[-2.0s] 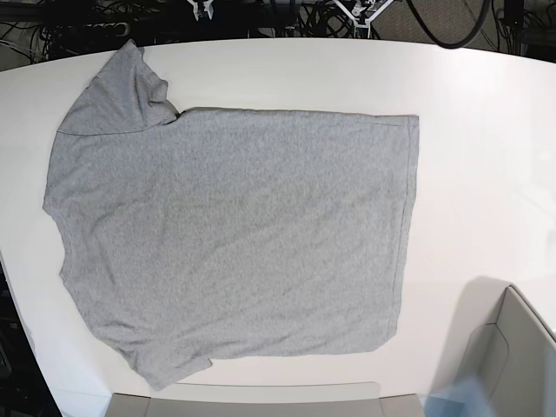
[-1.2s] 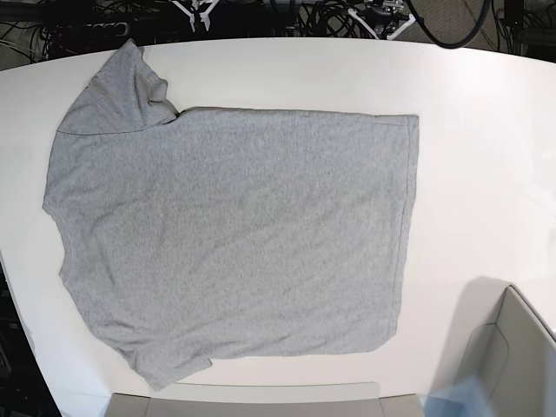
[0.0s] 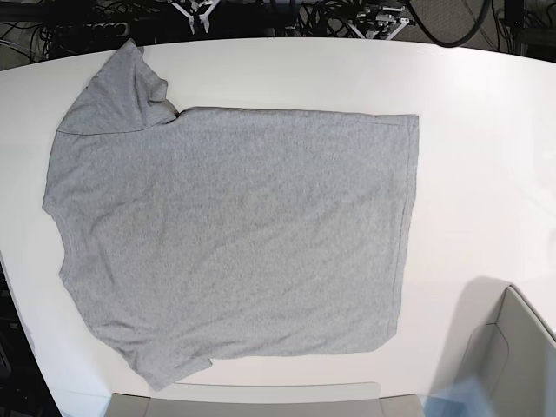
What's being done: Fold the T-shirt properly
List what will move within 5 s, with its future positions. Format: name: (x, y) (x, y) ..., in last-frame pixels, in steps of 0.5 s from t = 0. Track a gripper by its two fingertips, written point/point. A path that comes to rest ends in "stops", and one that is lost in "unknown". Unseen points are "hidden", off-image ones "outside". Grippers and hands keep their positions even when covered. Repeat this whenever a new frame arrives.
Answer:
robot's left gripper: (369, 23)/(369, 23) outside outside outside (470, 52)/(470, 53) (476, 108)/(475, 109) (483, 148)/(483, 148) (467, 162)/(464, 162) (465, 158)/(459, 159) (452, 149)/(442, 151) (441, 123)/(432, 130)
robot's right gripper: (204, 1)/(204, 1) outside outside outside (142, 34)/(141, 34) (110, 76)/(110, 76) (94, 87)/(80, 83) (82, 88)/(72, 81) (95, 81)/(88, 72) (113, 95)/(106, 87) (111, 94)/(103, 88)

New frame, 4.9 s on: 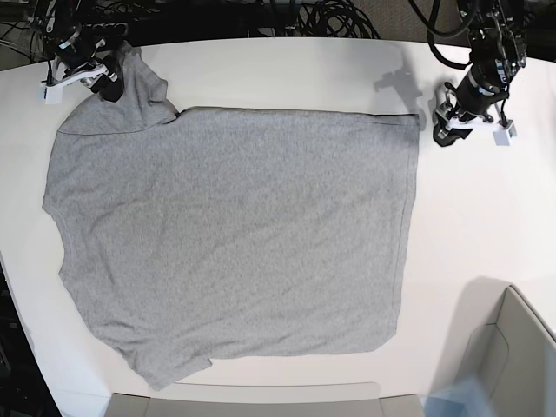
grey T-shirt: (222, 225) (222, 225) (222, 225) (225, 217) (258, 180) (256, 191) (259, 204) (261, 212) (261, 218) stops
robot's left gripper: (442, 127)/(433, 134) (421, 122)/(413, 128) (390, 118)/(382, 123) (414, 116)/(413, 117) (452, 82)/(450, 83) (447, 117)/(446, 117) (454, 142)/(453, 143) (451, 162)/(449, 163) (444, 178)/(443, 179) (442, 189)/(440, 191) (442, 191)/(438, 194)
robot's right gripper: (113, 94)/(104, 88) (111, 94)/(103, 88) (115, 96)/(107, 91) (104, 84)/(103, 84) (105, 72)/(104, 72) (94, 97)/(93, 97) (106, 127)/(105, 127) (112, 164)/(111, 164) (109, 183)/(108, 183) (115, 201)/(114, 201) (115, 213)/(105, 213)

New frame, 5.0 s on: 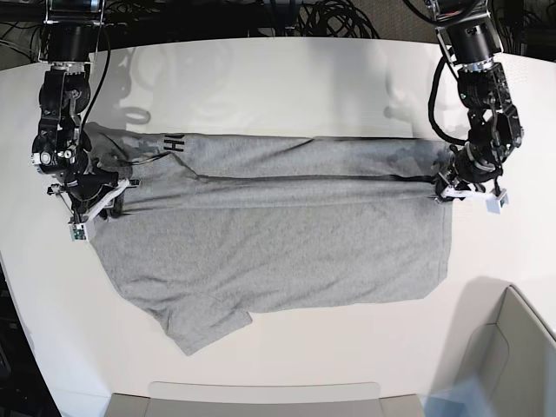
grey T-shirt: (261, 222) (261, 222) (261, 222) (261, 222) (261, 222) (261, 222) (261, 222) (268, 212) (290, 178) (304, 153) (312, 144)
robot's left gripper: (441, 191)/(439, 194) (449, 195)/(444, 199) (448, 170)/(440, 175) (445, 160)/(436, 166) (451, 159)/(442, 165) (451, 156)/(443, 161) (438, 152)/(430, 155) (448, 140)/(447, 140) (479, 93)/(478, 93) (489, 62)/(487, 63) (504, 75)/(499, 77)
robot's right gripper: (114, 213)/(107, 213) (90, 209)/(72, 207) (80, 145)/(67, 139) (85, 156)/(72, 150) (85, 156)/(73, 149) (85, 156)/(73, 150) (89, 154)/(83, 151) (93, 139)/(91, 139) (102, 104)/(100, 104) (104, 87)/(102, 87) (116, 87)/(101, 86)

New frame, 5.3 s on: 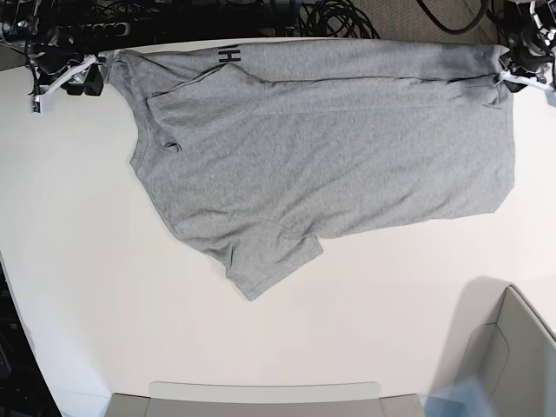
robot's left gripper: (513, 81)/(509, 83) (505, 141)/(500, 143) (491, 146)/(486, 148) (493, 155)/(488, 157) (483, 149)/(478, 151) (483, 148)/(478, 150) (495, 181)/(487, 186) (497, 202)/(489, 205) (500, 186)/(490, 189) (473, 189)/(471, 190) (490, 217)/(488, 217)
robot's right gripper: (93, 96)/(77, 95) (126, 207)/(108, 211) (188, 224)/(171, 228) (189, 161)/(171, 167) (168, 258)/(150, 260) (210, 251)/(193, 252) (236, 243)/(220, 246) (235, 239)/(218, 243) (233, 239)/(217, 243) (232, 238)/(219, 241) (222, 247)/(221, 247)

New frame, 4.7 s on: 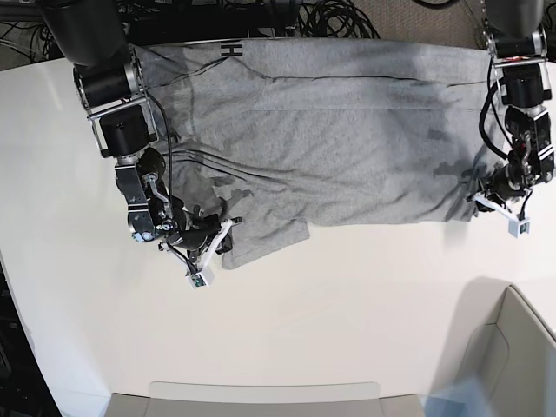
grey T-shirt: (314, 134) (318, 142) (318, 141) (315, 140) (317, 131) (318, 124) (318, 120) (319, 115) (313, 109) (309, 106) (307, 104)
robot's left gripper: (475, 199)/(473, 199) (491, 225)/(490, 225) (491, 215)/(490, 216) (498, 202)/(497, 202) (498, 199)/(497, 199) (497, 195)/(495, 196) (494, 188)/(493, 189) (492, 179)/(491, 179) (502, 165)/(501, 165) (499, 148)/(497, 149) (496, 143)/(495, 143)
robot's right gripper: (222, 239)/(221, 240) (220, 254)/(219, 255) (233, 251)/(232, 251) (217, 235)/(216, 236) (202, 212)/(201, 213) (202, 197)/(200, 197) (192, 186)/(191, 187) (185, 168)/(184, 169) (170, 154)/(169, 155) (164, 143)/(163, 144) (177, 128)/(176, 128)

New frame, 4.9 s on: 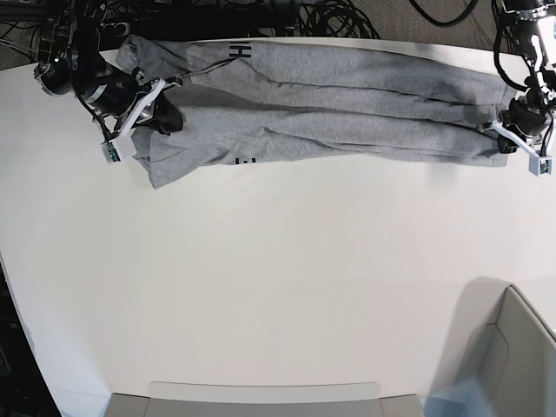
robot's left gripper: (497, 144)/(496, 144) (507, 129)/(506, 129) (499, 113)/(497, 113) (512, 121)/(501, 122) (516, 110)/(507, 113) (519, 122)/(510, 125) (514, 132)/(505, 134) (503, 115)/(493, 117) (465, 114)/(462, 114) (501, 139)/(499, 139) (507, 147)/(505, 147)
robot's right gripper: (175, 128)/(174, 129) (178, 112)/(177, 113) (172, 92)/(171, 93) (170, 92)/(166, 93) (173, 93)/(162, 96) stops

